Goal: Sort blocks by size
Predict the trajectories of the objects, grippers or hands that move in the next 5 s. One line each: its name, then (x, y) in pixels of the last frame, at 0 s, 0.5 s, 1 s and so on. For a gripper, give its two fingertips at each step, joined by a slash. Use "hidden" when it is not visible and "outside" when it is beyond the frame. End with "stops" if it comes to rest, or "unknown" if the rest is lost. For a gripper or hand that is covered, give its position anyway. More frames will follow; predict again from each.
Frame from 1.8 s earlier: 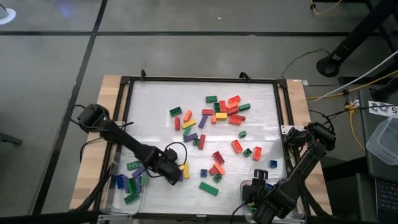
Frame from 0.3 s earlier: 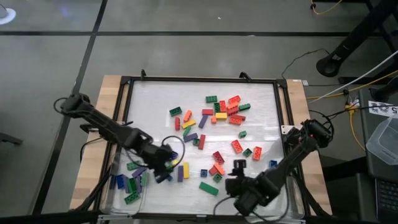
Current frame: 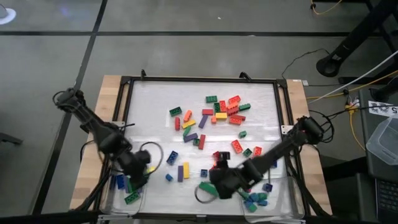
robot's left gripper: (138, 180)/(140, 183) (122, 179)/(126, 185) (122, 178)/(126, 185) (125, 177)/(129, 184) (131, 182)/(134, 189) (157, 177)/(158, 182) (175, 149)/(178, 154) (177, 149)/(180, 153) (173, 152)/(176, 156) stops
robot's right gripper: (213, 178)/(213, 168) (205, 176)/(206, 167) (204, 178)/(205, 169) (204, 175)/(204, 167) (206, 177)/(206, 171) (232, 190)/(232, 183) (255, 209)/(255, 199) (254, 206)/(254, 196) stops

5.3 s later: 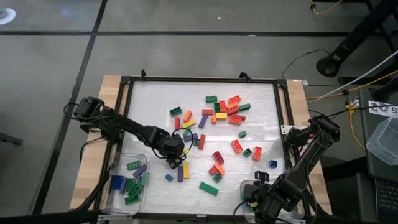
robot's left gripper: (173, 153)/(176, 158) (170, 153)/(173, 158) (171, 152)/(174, 156) (171, 151)/(174, 155) (174, 155)/(175, 157) (153, 172)/(154, 174) (126, 170)/(130, 175) (133, 158)/(140, 163) (133, 158)/(140, 162) (135, 152)/(142, 154) (126, 155)/(133, 158)
robot's right gripper: (252, 205)/(252, 194) (252, 205)/(252, 194) (252, 205)/(252, 194) (247, 201)/(247, 190) (241, 194)/(241, 184) (223, 190)/(221, 180) (220, 188)/(218, 177) (218, 189)/(216, 178) (218, 189)/(216, 178) (218, 189)/(216, 178) (212, 186)/(209, 177)

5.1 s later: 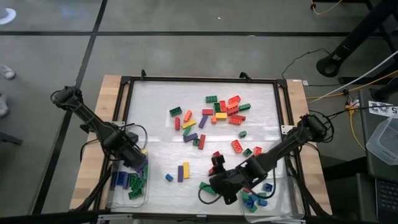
robot's left gripper: (127, 157)/(134, 161) (145, 168)/(149, 173) (173, 168)/(171, 176) (173, 173)/(169, 181) (171, 175)/(167, 182) (171, 177)/(170, 180) (182, 183)/(180, 187) (194, 183)/(192, 187) (200, 183)/(199, 186) (202, 178)/(200, 182) (196, 173)/(193, 181)
robot's right gripper: (212, 187)/(209, 177) (214, 186)/(211, 176) (215, 187)/(211, 177) (215, 189)/(212, 179) (213, 191)/(209, 181) (211, 188)/(208, 179) (207, 188)/(203, 179) (204, 189)/(199, 181) (201, 184)/(196, 177) (199, 180)/(196, 176) (202, 181)/(199, 176)

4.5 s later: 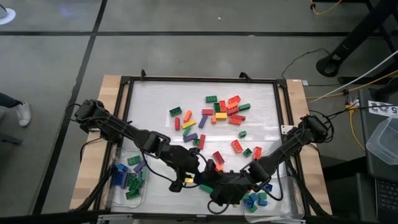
robot's left gripper: (202, 178)/(200, 182) (196, 173)/(193, 181) (193, 170)/(189, 178) (187, 168)/(184, 176) (183, 167)/(179, 175) (183, 173)/(177, 178) (183, 172)/(178, 177) (180, 173)/(178, 175) (184, 174)/(183, 176) (143, 175)/(143, 178) (124, 175)/(127, 181)
robot's right gripper: (199, 180)/(196, 176) (202, 181)/(199, 176) (232, 189)/(230, 181) (254, 201)/(255, 191) (254, 200)/(256, 188) (253, 200)/(254, 189) (252, 200)/(254, 189) (250, 200)/(251, 189) (242, 203)/(243, 191) (216, 197)/(216, 185) (210, 192)/(211, 181)

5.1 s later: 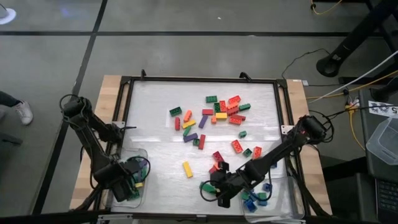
long green block: (209, 189) (209, 189) (208, 189) (207, 190) (207, 190) (204, 190) (189, 189) (177, 189) (175, 188) stops
robot's left gripper: (123, 174)/(126, 180) (126, 179)/(129, 186) (127, 179)/(130, 186) (129, 178)/(132, 185) (130, 178)/(132, 185) (138, 182)/(140, 190) (162, 184)/(161, 192) (171, 182)/(168, 189) (175, 184)/(172, 191) (179, 181)/(176, 188) (178, 183)/(178, 185)
robot's right gripper: (210, 192)/(210, 181) (209, 190)/(211, 181) (208, 193)/(209, 184) (209, 195)/(211, 185) (210, 196)/(212, 186) (209, 192)/(210, 187) (191, 192)/(192, 185) (181, 190)/(180, 183) (181, 193)/(181, 186) (179, 190)/(180, 184) (178, 191)/(180, 185)

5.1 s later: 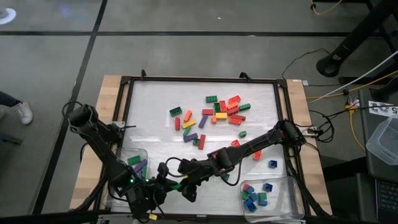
long green block: (173, 187) (170, 190) (161, 190) (138, 187) hidden (123, 195) stops
robot's left gripper: (178, 183)/(178, 185) (174, 188)/(173, 190) (163, 189)/(162, 191) (128, 184)/(128, 187) (125, 177)/(127, 186) (156, 147)/(160, 154) (169, 121)/(173, 125) (174, 113)/(179, 115) (175, 122)/(180, 124) stops
robot's right gripper: (178, 191)/(180, 185) (179, 195)/(180, 189) (180, 192)/(181, 186) (181, 179)/(183, 174) (182, 181)/(184, 174) (194, 160)/(197, 152) (218, 136)/(220, 127) (236, 126)/(237, 117) (246, 126)/(248, 118) (248, 129)/(250, 121) (247, 130)/(248, 122)

